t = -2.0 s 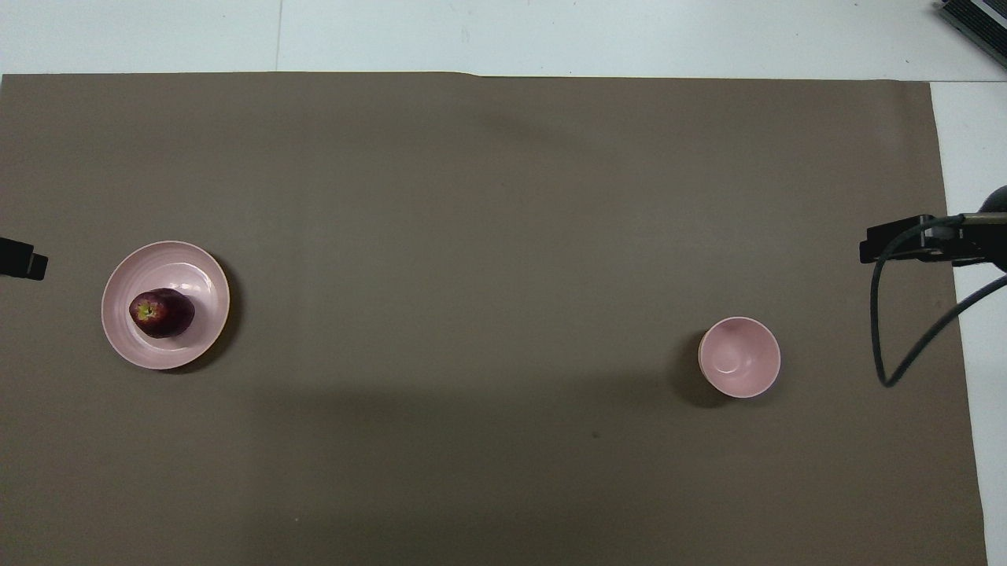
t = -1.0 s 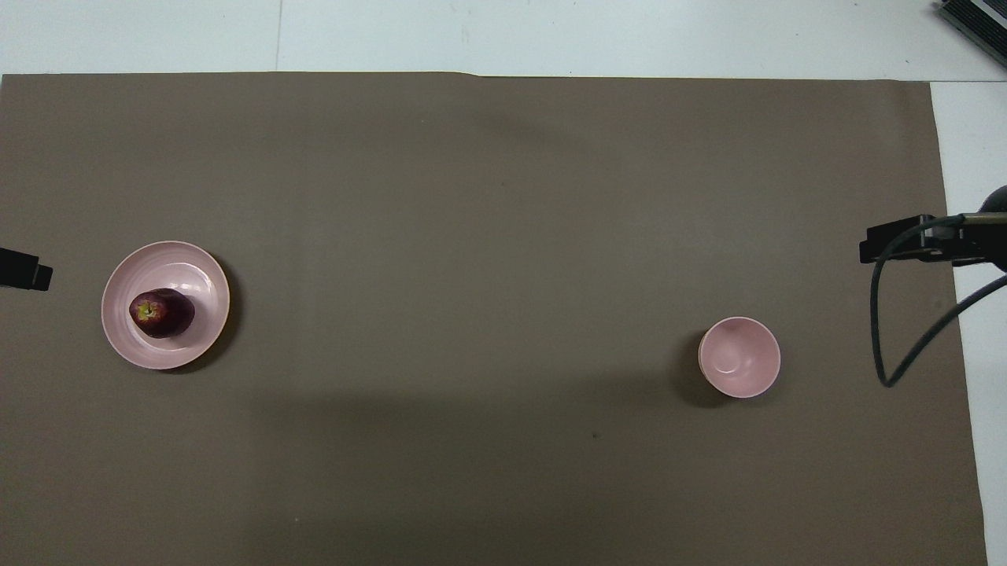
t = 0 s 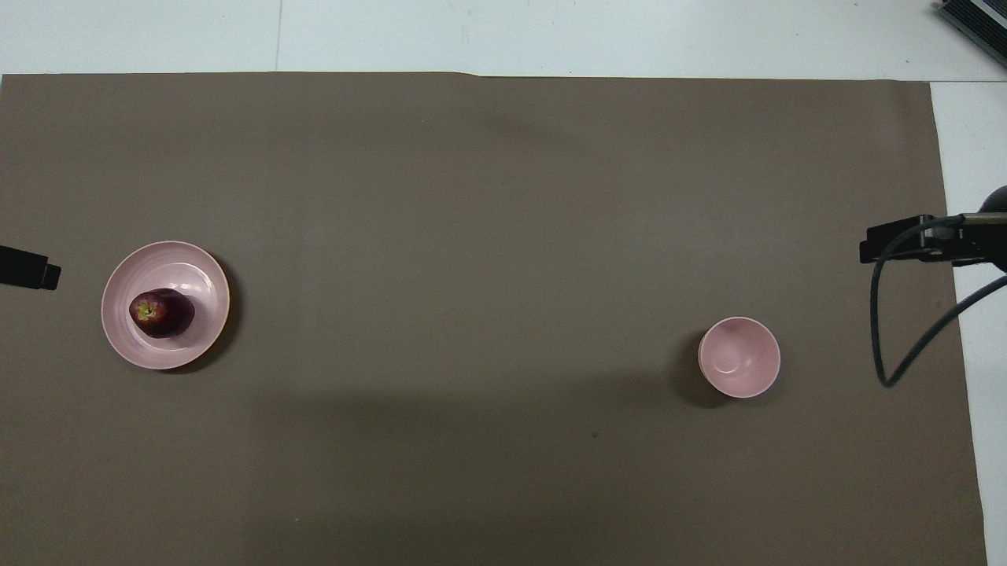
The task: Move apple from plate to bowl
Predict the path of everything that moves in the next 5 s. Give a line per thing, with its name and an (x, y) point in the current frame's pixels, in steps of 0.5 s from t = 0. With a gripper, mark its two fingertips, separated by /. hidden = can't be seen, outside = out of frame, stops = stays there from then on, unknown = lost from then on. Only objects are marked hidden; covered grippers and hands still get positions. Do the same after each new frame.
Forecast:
dark red apple: (162, 313) (162, 313) (162, 313) (162, 313) (162, 313) (162, 313) (167, 302) (194, 258) (302, 247) (394, 250) (443, 264)
robot's left gripper: (47, 275)/outside (54, 268)/outside (92, 260)/(5, 249) (134, 276)/(61, 267) (165, 291)/(102, 286) (183, 302)/(128, 297) (177, 299)/(136, 295) (200, 243)/(160, 244) (309, 226)/(278, 236) (403, 232)/(373, 245) (448, 242)/(416, 256)
robot's right gripper: (953, 255)/(867, 252) (953, 255)/(867, 252) (953, 255)/(867, 252) (953, 255)/(867, 252) (953, 255)/(867, 252) (936, 257)/(851, 256) (819, 273)/(747, 272) (683, 302)/(620, 279) (579, 321)/(532, 272) (500, 295)/(471, 233) (472, 277)/(454, 215)

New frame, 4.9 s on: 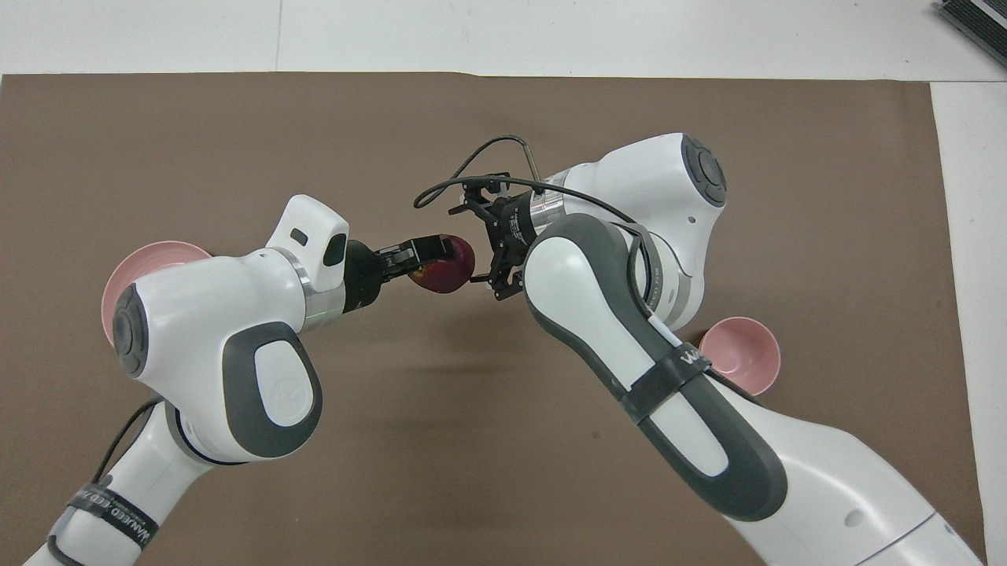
dark red apple: (442, 264) (447, 264) (447, 263) (445, 261) (468, 260) (545, 256) (625, 255) (686, 278) (713, 319) (730, 347) (726, 346)
robot's left gripper: (447, 243)/(415, 256) (452, 243)/(419, 256) (453, 239)/(421, 252) (456, 233)/(411, 250) (387, 240)/(334, 252) (300, 236)/(234, 235) (233, 225)/(153, 217) (146, 252)/(55, 240) (110, 248)/(17, 234) (73, 245)/outside (59, 251)/outside
robot's right gripper: (473, 276)/(454, 214) (465, 285)/(443, 224) (454, 283)/(436, 235) (453, 280)/(436, 236) (470, 276)/(450, 234) (558, 261)/(525, 230) (638, 243)/(595, 231) (709, 258)/(667, 261) (740, 314)/(700, 321) (756, 328)/(704, 339) (791, 295)/(729, 298)

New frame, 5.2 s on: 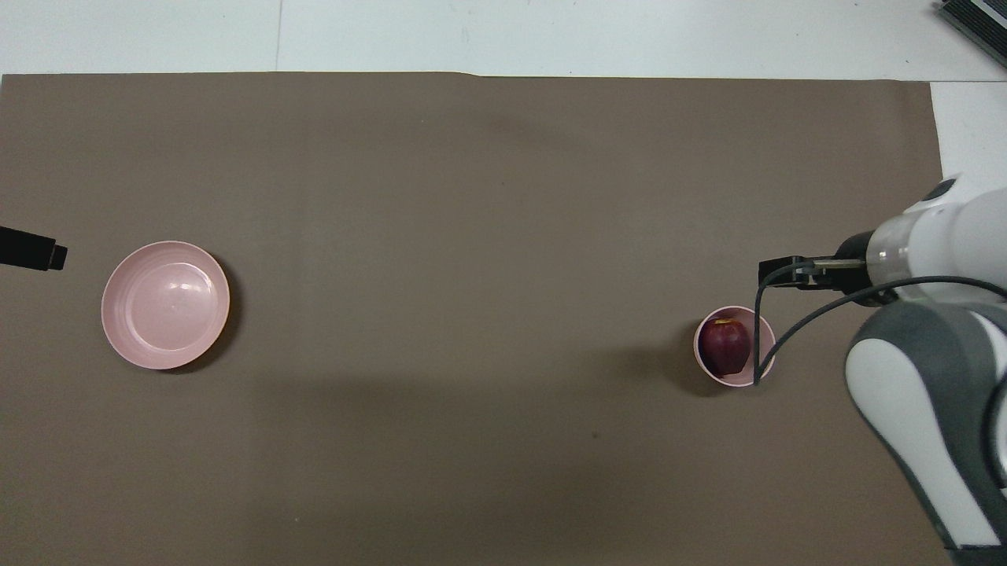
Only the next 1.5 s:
robot's left gripper: (53, 256)/outside (47, 259)/outside (54, 278)/outside (47, 280)/outside
robot's right gripper: (833, 279)/(765, 277) (922, 276)/(841, 271) (948, 249)/(862, 244) (943, 236)/(858, 231)

